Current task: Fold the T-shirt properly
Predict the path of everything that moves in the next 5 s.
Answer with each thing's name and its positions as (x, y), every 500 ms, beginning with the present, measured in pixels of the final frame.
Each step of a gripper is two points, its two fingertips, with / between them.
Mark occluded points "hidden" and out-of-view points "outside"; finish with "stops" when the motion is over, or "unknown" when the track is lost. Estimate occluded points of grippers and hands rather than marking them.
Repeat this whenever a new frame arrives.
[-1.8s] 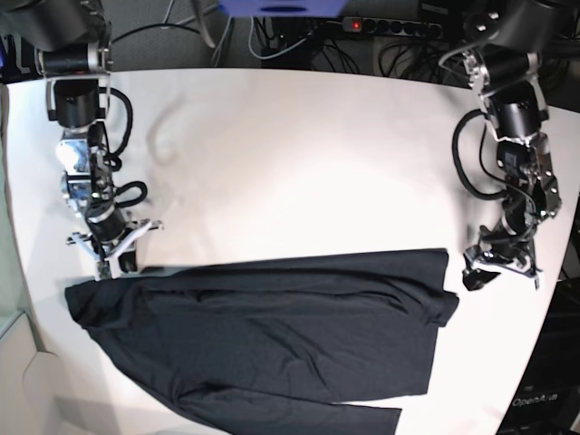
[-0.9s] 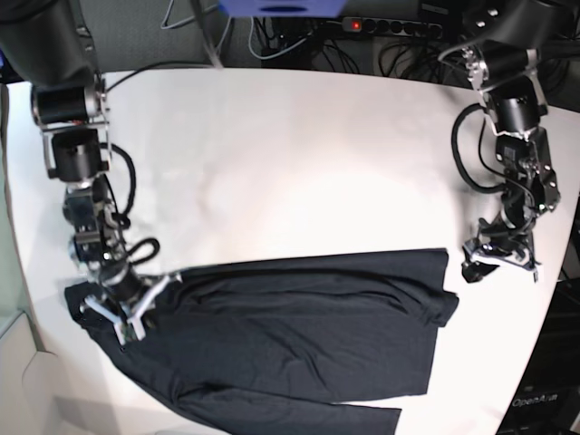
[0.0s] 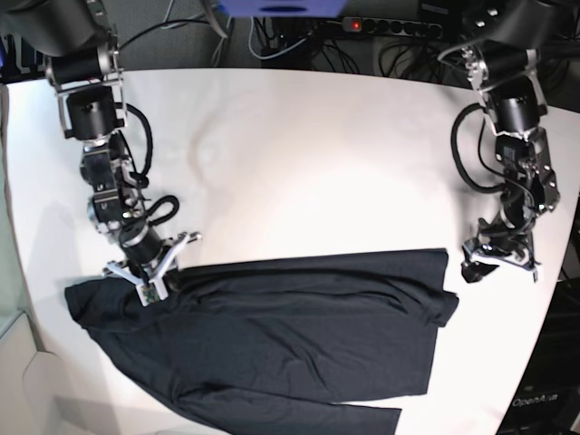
robot's left gripper: (483, 270)/(465, 280) (483, 270)/(466, 280) (481, 263)/(464, 273) (472, 309)/(452, 317) (386, 320)/(361, 310) (391, 318)/(369, 299) (384, 293)/(362, 261) (381, 300)/(359, 269) (376, 302)/(353, 271) (380, 302)/(355, 274) (369, 292)/(361, 284)
robot's right gripper: (181, 288)/(175, 290) (197, 300)/(192, 302) (199, 351)/(194, 353) (144, 313)/(139, 315) (124, 301)/(119, 302) (126, 296)/(121, 298) (127, 291)/(122, 292) (127, 281)/(122, 282) stops

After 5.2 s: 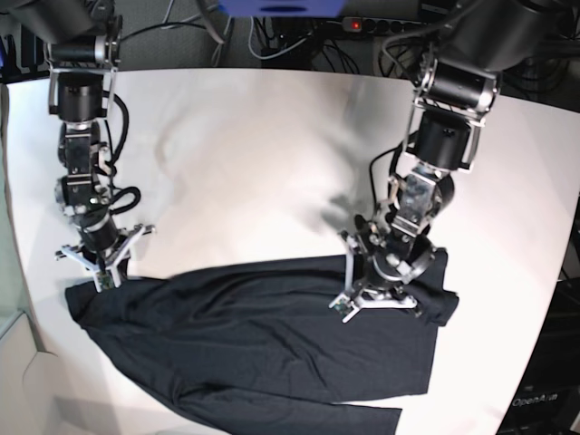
black long-sleeved T-shirt: (275, 335) (275, 335) (275, 335) (275, 335) (275, 335) (275, 337) (275, 337) (270, 330) (254, 312) (246, 291) (244, 288)
robot's left gripper: (367, 290)/(364, 287) (368, 301)/(368, 301) (372, 349)/(372, 349) (360, 317)/(360, 317) (404, 287)/(404, 287) (391, 281)/(391, 281) (403, 275)/(403, 274) (426, 257)/(426, 257) (430, 234)/(430, 234) (439, 178)/(438, 178) (463, 228)/(463, 228)
robot's right gripper: (128, 279)/(123, 280) (128, 278)/(123, 280) (129, 272)/(124, 273) (121, 265)/(116, 267) (109, 302)/(104, 303) (114, 334)/(109, 335) (115, 291)/(110, 291) (101, 264)/(97, 264) (81, 224)/(78, 224) (100, 183)/(97, 183) (99, 175)/(96, 176)

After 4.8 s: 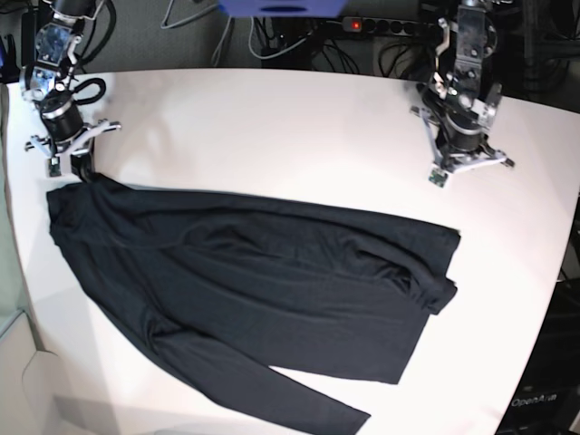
black long-sleeved T-shirt: (244, 288) (244, 288) (247, 268) (250, 247) (254, 227) (255, 225) (257, 223) (258, 215) (258, 206) stops
robot's left gripper: (452, 164)/(452, 164) (456, 260)/(456, 260) (439, 243)/(439, 243) (451, 173)/(451, 173) (447, 141)/(447, 141) (449, 134)/(449, 134) (454, 134)/(454, 134) (460, 128)/(460, 128) (461, 111)/(461, 111) (461, 115)/(461, 115) (446, 131)/(446, 131)
robot's right gripper: (99, 173)/(96, 174) (99, 174)/(96, 175) (98, 174)/(95, 174) (85, 166)/(83, 167) (51, 134)/(48, 134) (47, 141)/(44, 141) (73, 168)/(70, 169) (58, 134)/(56, 134) (68, 120)/(65, 119) (61, 131)/(58, 130) (52, 141)/(49, 140)

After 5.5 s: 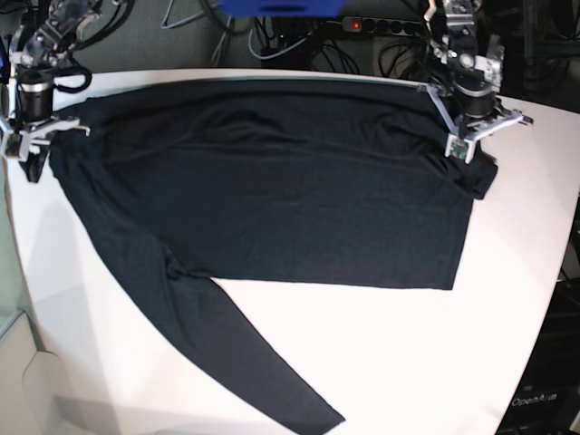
robot's left gripper: (471, 137)/(471, 137) (486, 237)/(486, 237) (473, 243)/(473, 243) (483, 251)/(464, 246) (484, 270)/(465, 265) (490, 279)/(453, 276) (474, 271)/(434, 272) (464, 277)/(426, 280) (447, 278)/(445, 278) (443, 281)/(441, 281) (459, 260)/(457, 260)
robot's right gripper: (41, 179)/(38, 179) (88, 269)/(72, 269) (132, 279)/(110, 281) (137, 269)/(116, 271) (126, 267)/(124, 267) (129, 268)/(127, 268) (130, 267)/(128, 268) (130, 268)/(128, 268) (130, 268)/(127, 268) (116, 253)/(114, 254) (94, 257)/(92, 257)

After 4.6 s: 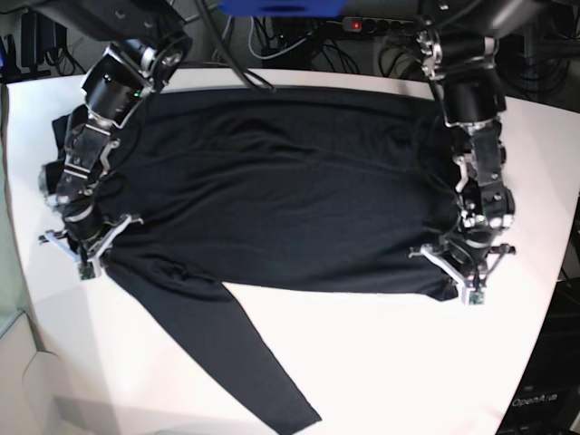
black long-sleeved T-shirt: (258, 207) (254, 188) (254, 177) (252, 173) (252, 170) (252, 170) (252, 170) (252, 170) (251, 170) (251, 169) (250, 163)
robot's left gripper: (448, 281)/(446, 281) (461, 256)/(459, 256) (483, 229)/(481, 229) (468, 178)/(465, 177) (478, 168)/(475, 168) (476, 172)/(474, 172) (476, 172)/(474, 172) (474, 170)/(472, 169) (474, 170)/(472, 170) (475, 170)/(473, 170) (500, 171)/(498, 171)
robot's right gripper: (112, 263)/(110, 263) (89, 248)/(87, 248) (82, 195)/(80, 195) (87, 174)/(85, 174) (93, 189)/(79, 191) (124, 202)/(106, 206) (126, 200)/(108, 204) (139, 195)/(122, 199) (123, 200)/(121, 200) (113, 192)/(111, 193) (101, 174)/(99, 175)

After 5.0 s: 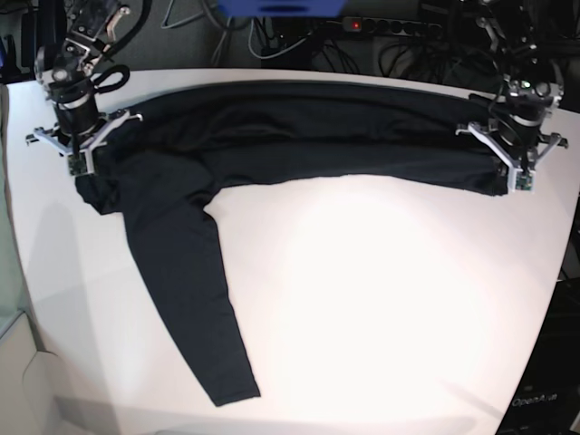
robot's left gripper: (500, 171)/(498, 171) (497, 164)/(494, 164) (491, 152)/(489, 152) (487, 151)/(484, 151) (487, 152)/(485, 152) (487, 153)/(485, 153) (488, 157)/(485, 157) (487, 159)/(485, 159) (480, 162)/(477, 161) (481, 161)/(479, 161) (480, 151)/(478, 150)
robot's right gripper: (101, 174)/(99, 175) (93, 156)/(91, 156) (107, 165)/(90, 167) (133, 176)/(116, 180) (137, 177)/(120, 181) (123, 174)/(98, 177) (124, 180)/(96, 183) (135, 172)/(108, 177) (141, 160)/(115, 165) (130, 164)/(127, 164) (115, 165)/(113, 165)

